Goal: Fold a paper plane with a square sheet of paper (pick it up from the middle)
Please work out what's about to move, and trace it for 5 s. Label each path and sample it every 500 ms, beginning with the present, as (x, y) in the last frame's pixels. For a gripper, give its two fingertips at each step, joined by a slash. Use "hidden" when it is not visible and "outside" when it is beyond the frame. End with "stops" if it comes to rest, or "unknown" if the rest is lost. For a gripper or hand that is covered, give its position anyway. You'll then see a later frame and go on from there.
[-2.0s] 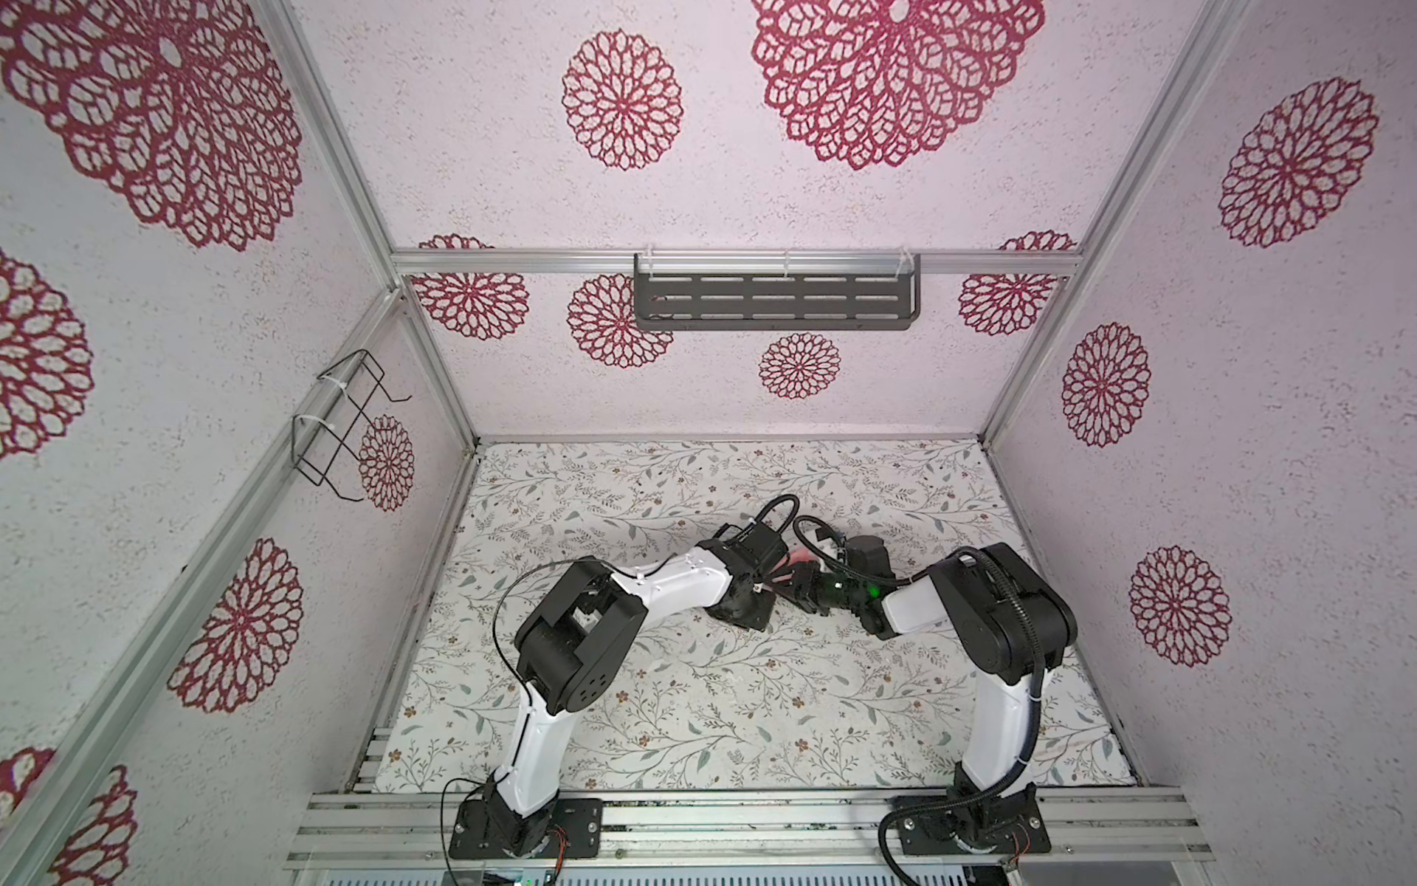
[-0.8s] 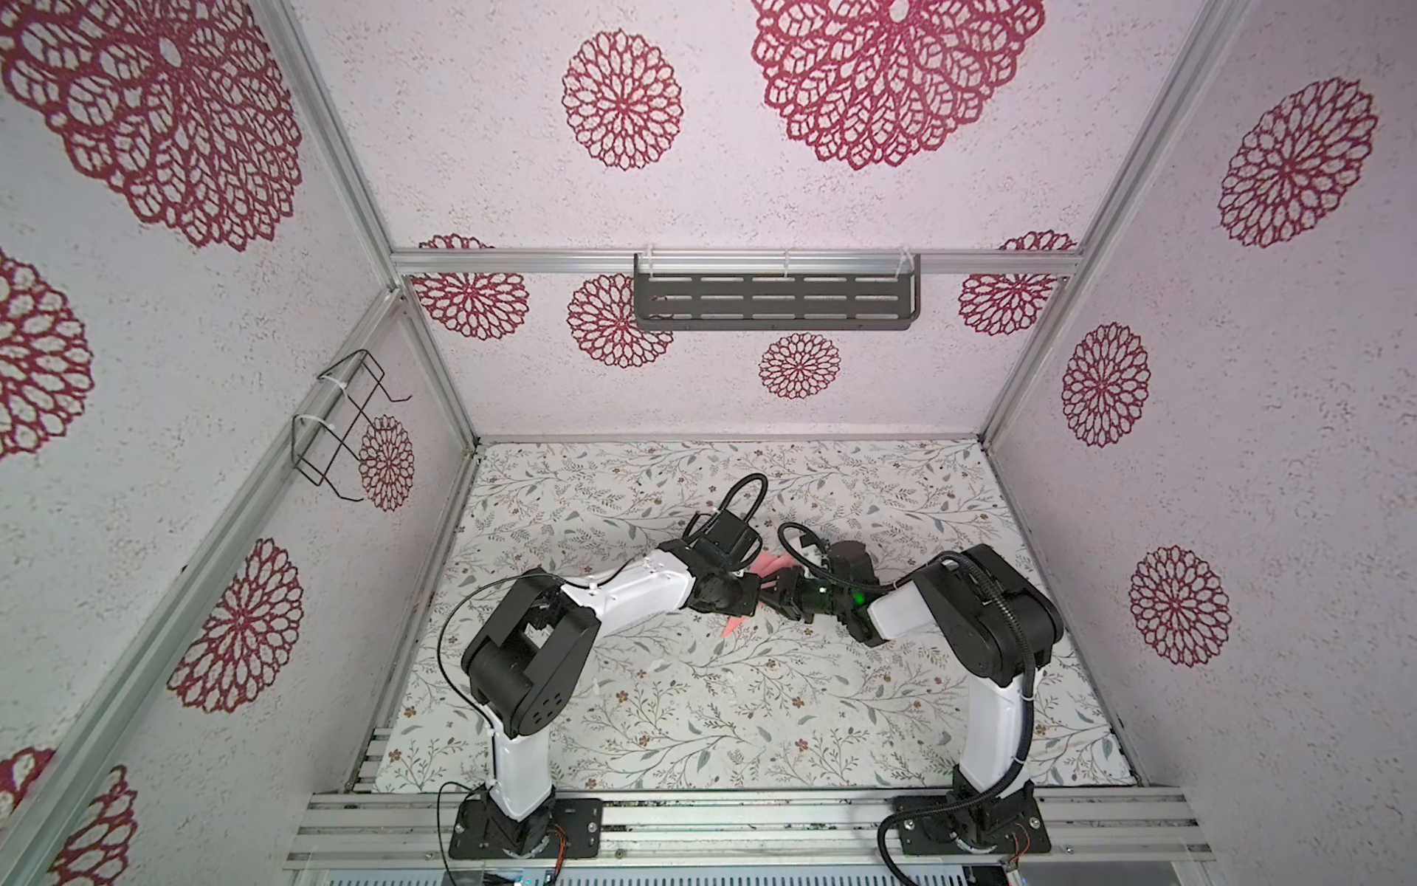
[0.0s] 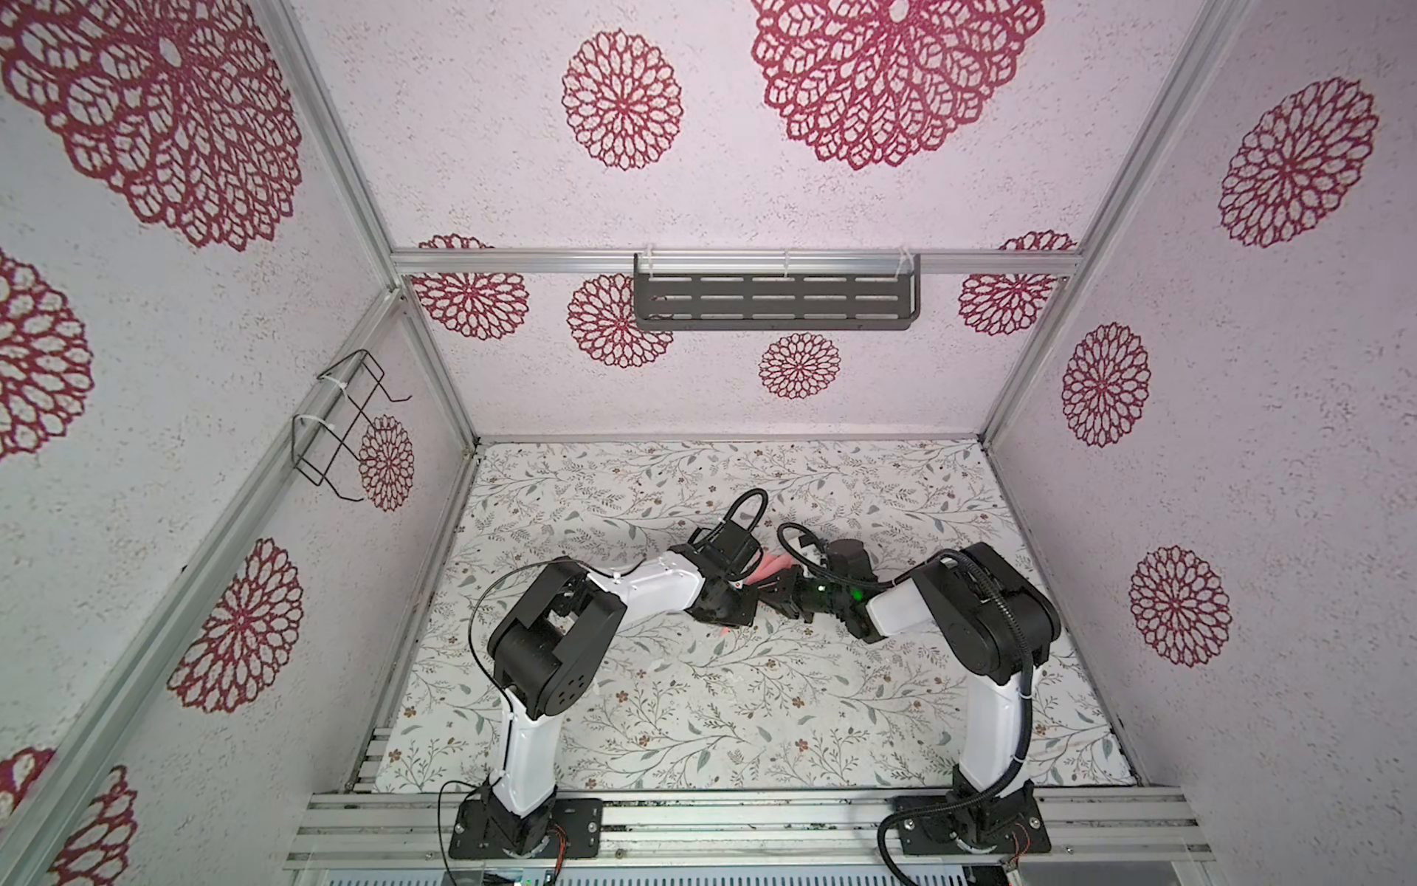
robot's left gripper: (743, 618)/(743, 618) (746, 614)/(746, 615) (745, 609)/(746, 609) (742, 614)/(743, 614) (743, 614)/(743, 614) (743, 614)/(743, 614) (743, 614)/(743, 614) (743, 614)/(745, 614) (689, 520)/(726, 519) (560, 525)/(615, 506) (561, 531)/(616, 513)
robot's right gripper: (750, 589)/(756, 595) (756, 585)/(762, 590) (756, 585)/(761, 590) (760, 582)/(765, 587) (807, 550)/(812, 555) (780, 561)/(781, 561) (772, 578)/(772, 579) (820, 562)/(821, 563) (804, 549)/(822, 558) (730, 551)/(778, 567) (756, 574)/(771, 583)

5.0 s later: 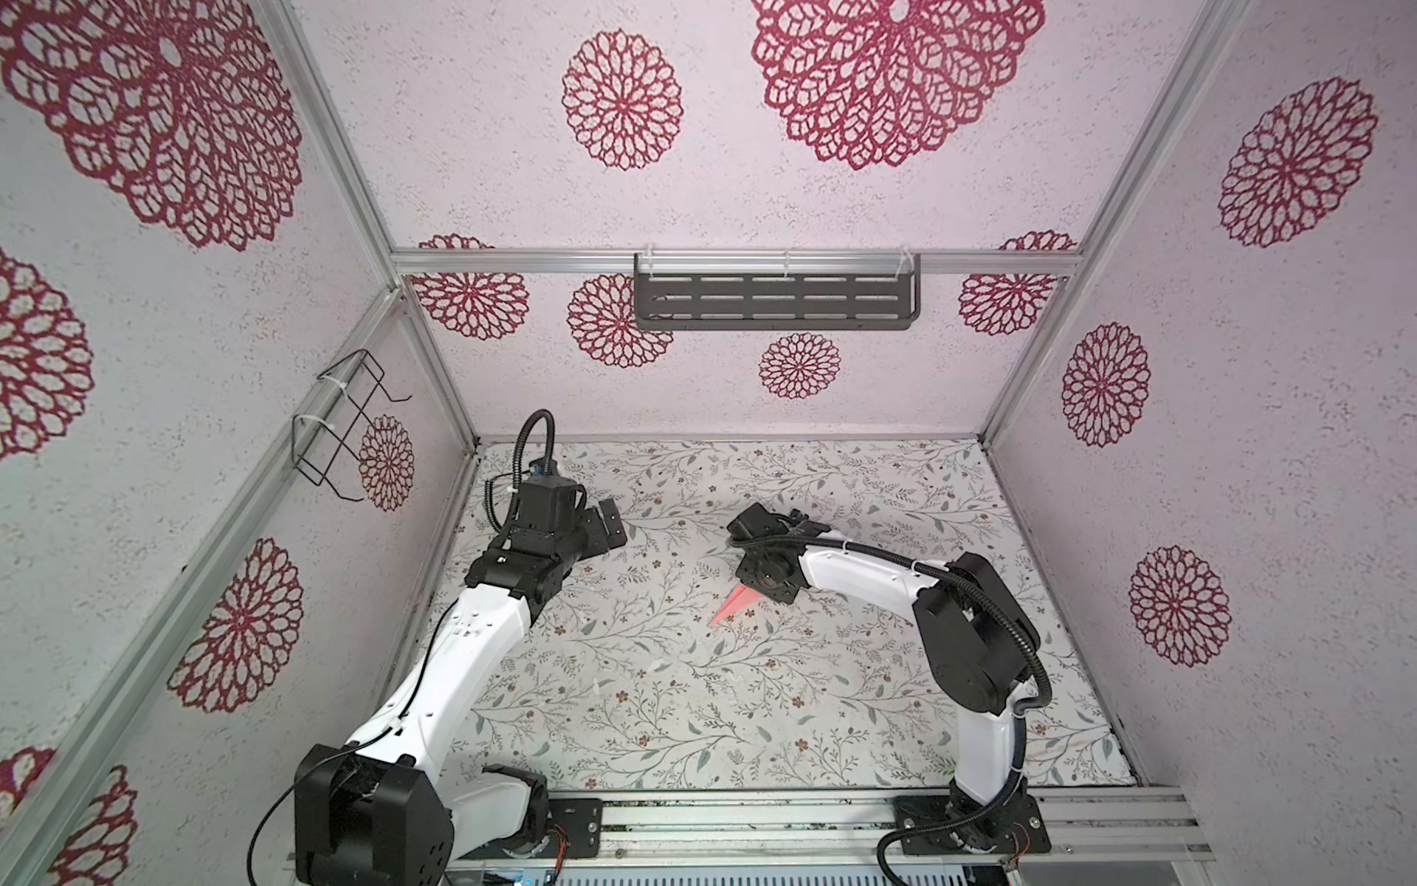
pink folded paper: (757, 583) (737, 574) (702, 575) (700, 585) (700, 585) (697, 594) (700, 596) (701, 597) (702, 599) (704, 602) (692, 603)
robot's left gripper: (561, 531)/(616, 513) (569, 535)/(622, 518) (615, 551)/(655, 531) (671, 589)/(694, 574) (681, 579)/(704, 566) (686, 604)/(709, 592) (685, 612)/(708, 600) (693, 615)/(710, 602) (699, 609)/(713, 598) (702, 611)/(710, 606) (695, 600)/(695, 599)
robot's right gripper: (756, 574)/(771, 583) (754, 570)/(756, 571) (706, 554)/(707, 555) (711, 580)/(716, 583) (711, 579)/(715, 583) (712, 580)/(716, 583) (714, 585)/(715, 586) (714, 584)/(715, 585) (714, 587)/(715, 588) (712, 588)/(714, 590) (738, 560)/(755, 571)

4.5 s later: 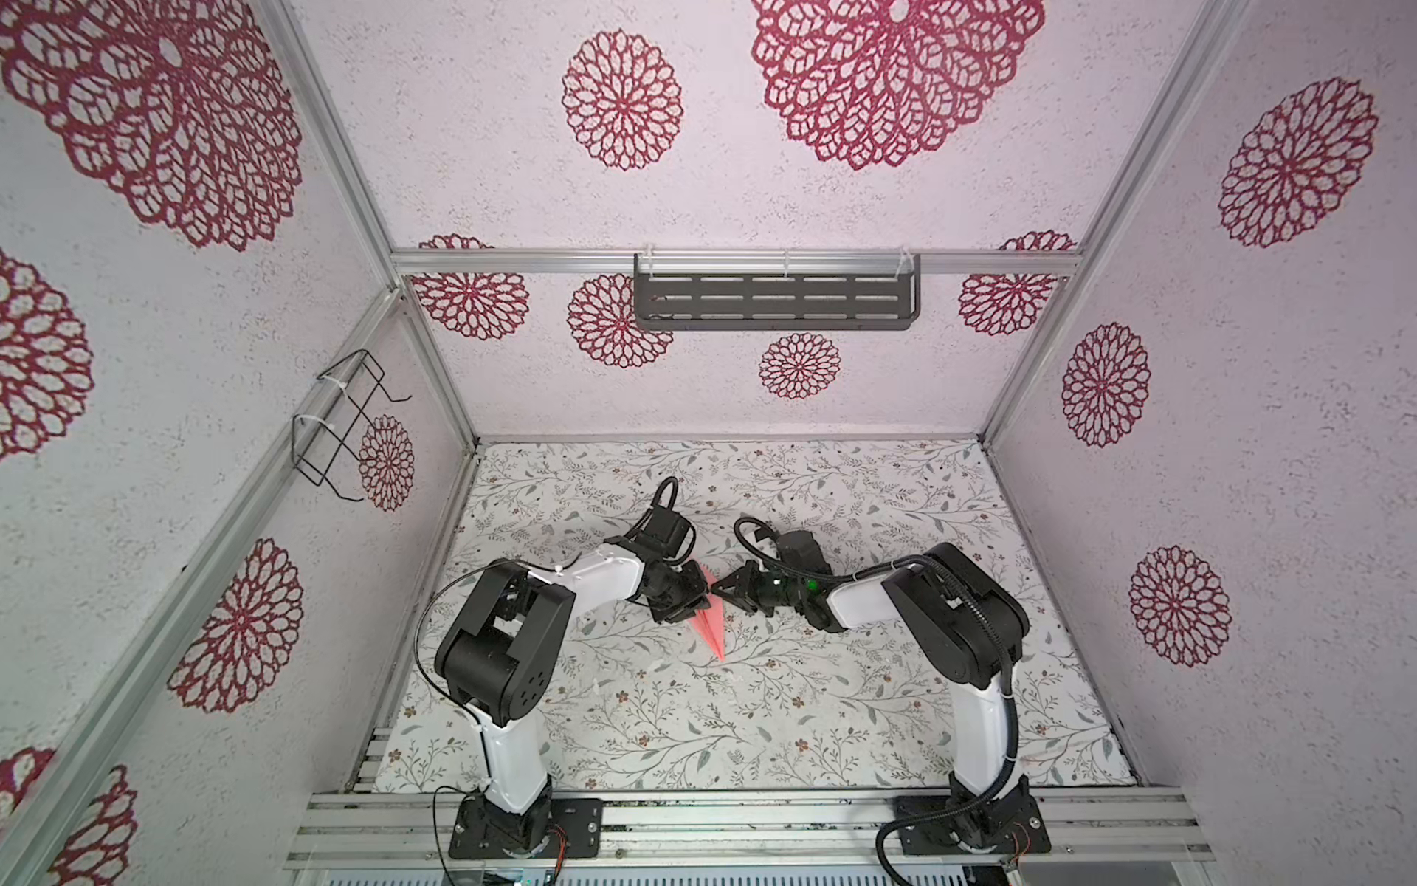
pink folded paper: (704, 602) (692, 603) (680, 604) (672, 605) (677, 601) (683, 569) (677, 561) stops
robot's left gripper: (702, 611)/(710, 606) (695, 600)/(695, 599) (667, 602)/(669, 602) (668, 607)/(679, 606) (672, 611)/(679, 611) (680, 570)/(682, 570) (675, 563)/(681, 564) (675, 563)/(689, 562) (639, 503)/(682, 497) (469, 569)/(524, 541) (477, 569)/(533, 551)
robot's right gripper: (712, 588)/(714, 590) (738, 560)/(755, 571) (760, 556)/(783, 569) (759, 558)/(782, 571) (757, 563)/(780, 576) (758, 562)/(781, 575) (772, 545)/(811, 563) (783, 544)/(825, 561) (832, 491)/(884, 504) (919, 555)/(978, 570) (920, 570)/(979, 579)

